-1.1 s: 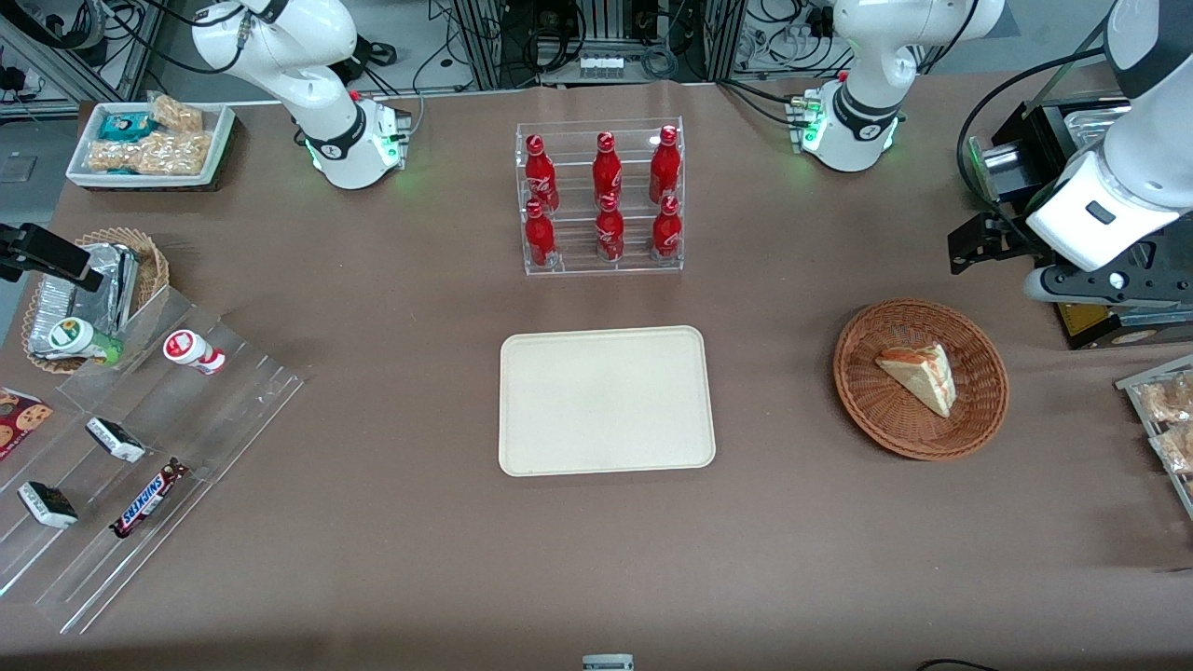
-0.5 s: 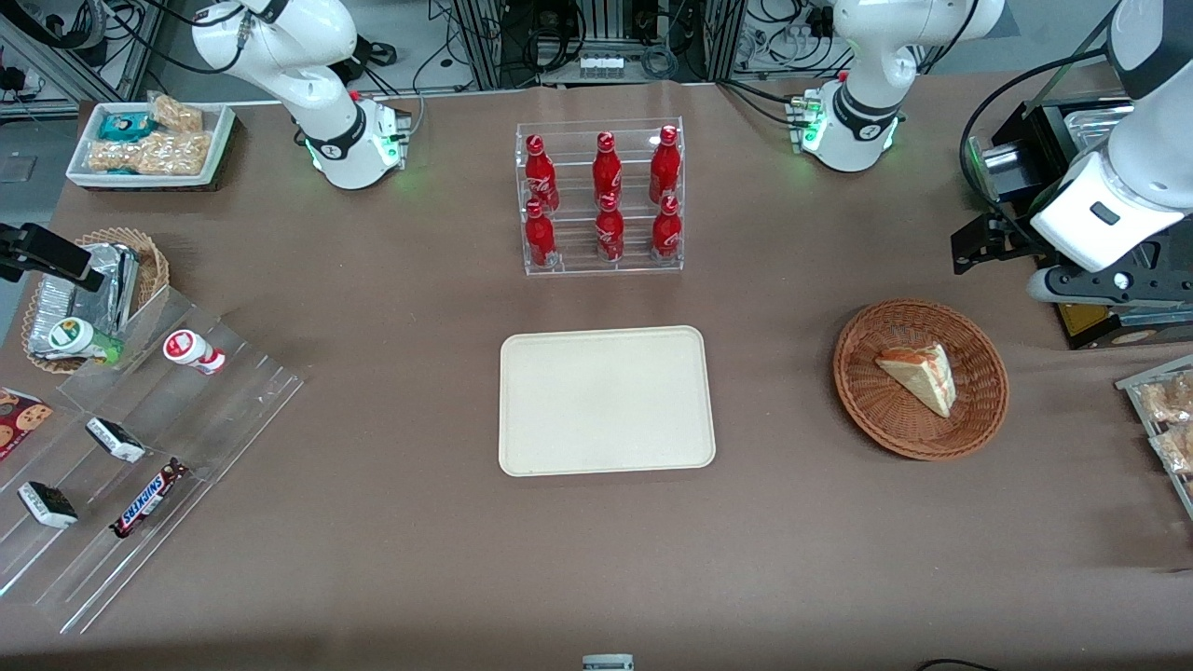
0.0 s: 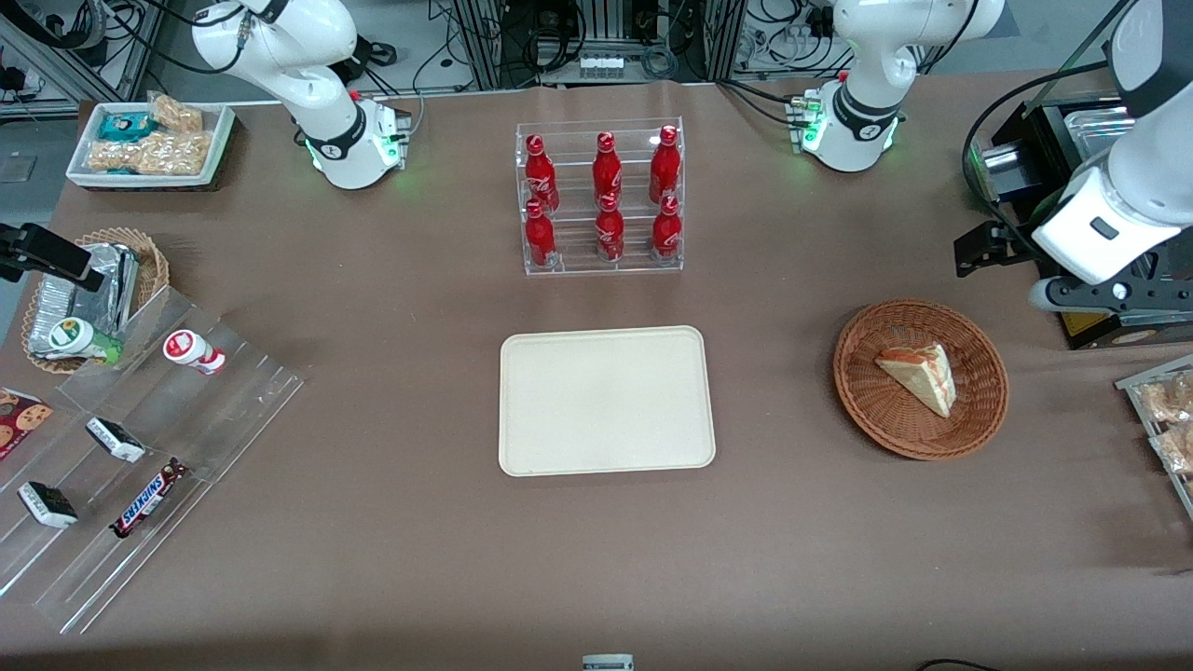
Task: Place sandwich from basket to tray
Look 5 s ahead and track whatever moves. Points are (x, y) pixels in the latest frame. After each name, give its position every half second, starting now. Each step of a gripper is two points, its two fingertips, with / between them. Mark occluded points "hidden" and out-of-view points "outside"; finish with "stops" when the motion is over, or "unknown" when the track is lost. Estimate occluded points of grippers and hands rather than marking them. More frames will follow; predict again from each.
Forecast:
triangular sandwich: (921, 376) (921, 376) (921, 376) (921, 376) (921, 376) (892, 371) (772, 388) (651, 403) (599, 406) (589, 406) (589, 406)
gripper: (962, 270)/(1038, 272) (958, 310)/(1024, 307) (913, 342)/(966, 329) (915, 380)/(948, 345) (919, 381)/(936, 356) (912, 368)/(920, 359) (770, 374)/(778, 370) (643, 389)/(651, 387) (593, 389)/(601, 388) (578, 387)/(610, 385) (646, 363)/(708, 355)

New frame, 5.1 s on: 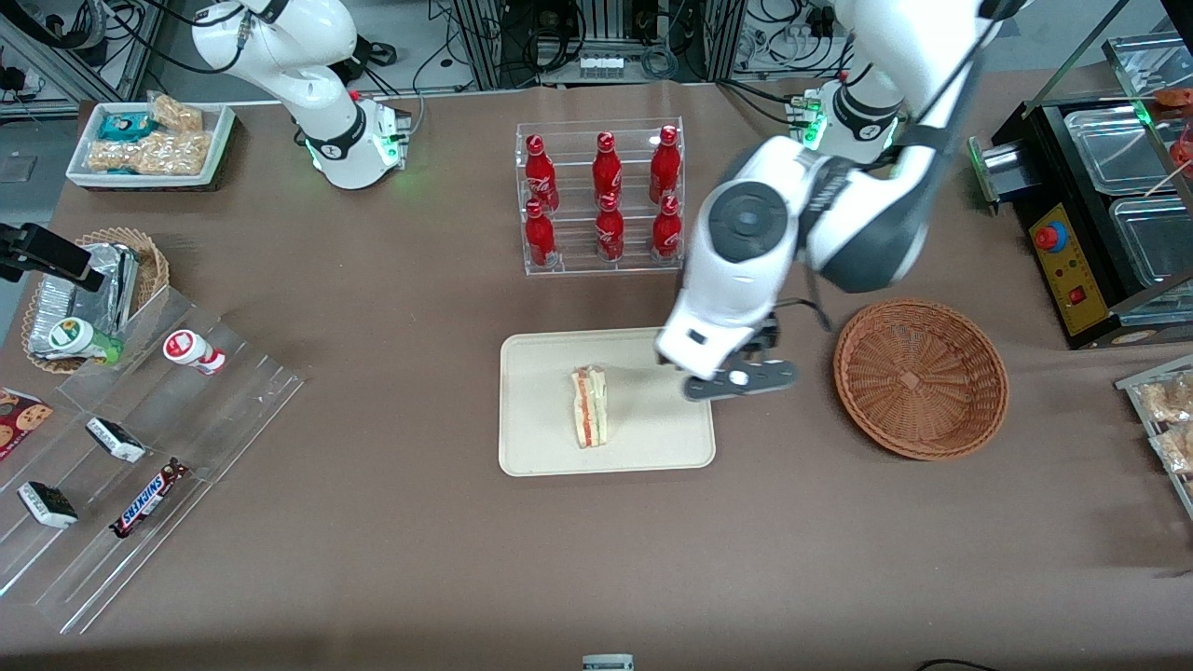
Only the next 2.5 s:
gripper: (682, 365)/(744, 355) (821, 372)/(885, 362) (939, 309)/(1011, 308) (971, 281)/(1050, 284) (967, 284)/(1044, 288) (964, 274)/(1040, 278)

